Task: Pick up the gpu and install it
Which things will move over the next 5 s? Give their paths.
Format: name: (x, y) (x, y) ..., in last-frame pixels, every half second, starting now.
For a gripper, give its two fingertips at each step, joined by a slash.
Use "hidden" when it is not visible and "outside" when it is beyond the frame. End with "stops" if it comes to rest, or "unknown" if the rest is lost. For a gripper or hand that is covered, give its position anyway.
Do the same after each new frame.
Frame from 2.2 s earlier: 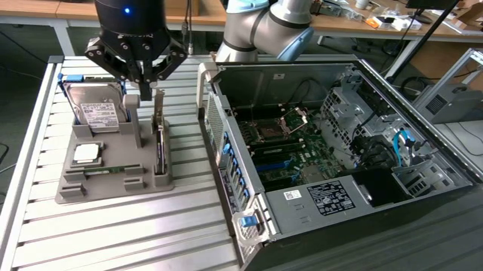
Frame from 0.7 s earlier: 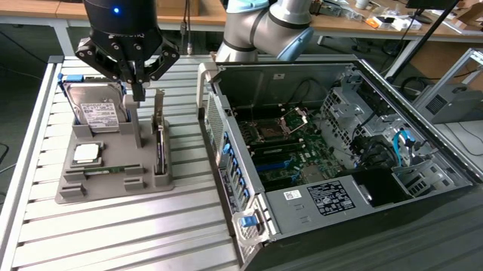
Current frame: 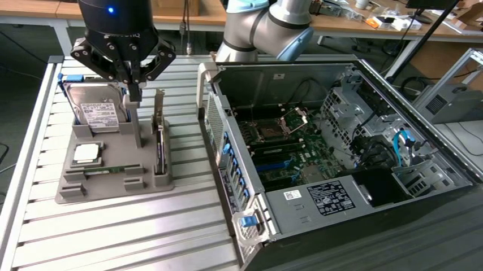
gripper: (136, 97)/(136, 97) (133, 97)/(133, 97) (131, 97)/(130, 97) (128, 97)/(127, 97) (127, 97)/(126, 97) (128, 98)/(128, 98) (131, 99)/(131, 99) (132, 99)/(131, 99) (132, 99)/(131, 99) (132, 99)/(131, 99) (140, 98)/(123, 99)

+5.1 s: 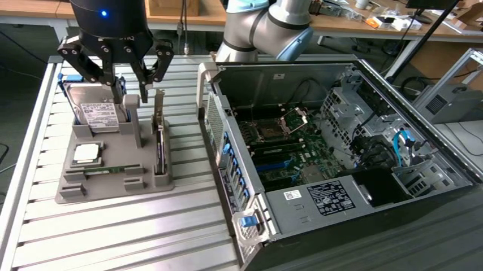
gripper: (141, 98)/(122, 99) (144, 98)/(118, 98) (144, 98)/(118, 99) (147, 101)/(121, 102) (148, 104)/(123, 105) stops

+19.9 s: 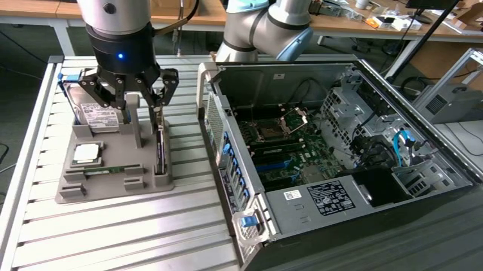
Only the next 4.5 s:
gripper: (151, 118)/(127, 119) (153, 118)/(129, 119) (156, 118)/(133, 119) (158, 118)/(136, 119) (159, 119)/(137, 120) (160, 119)/(137, 120) (160, 119)/(137, 120) (161, 119)/(138, 120) (164, 119)/(141, 120) (168, 119)/(145, 120)

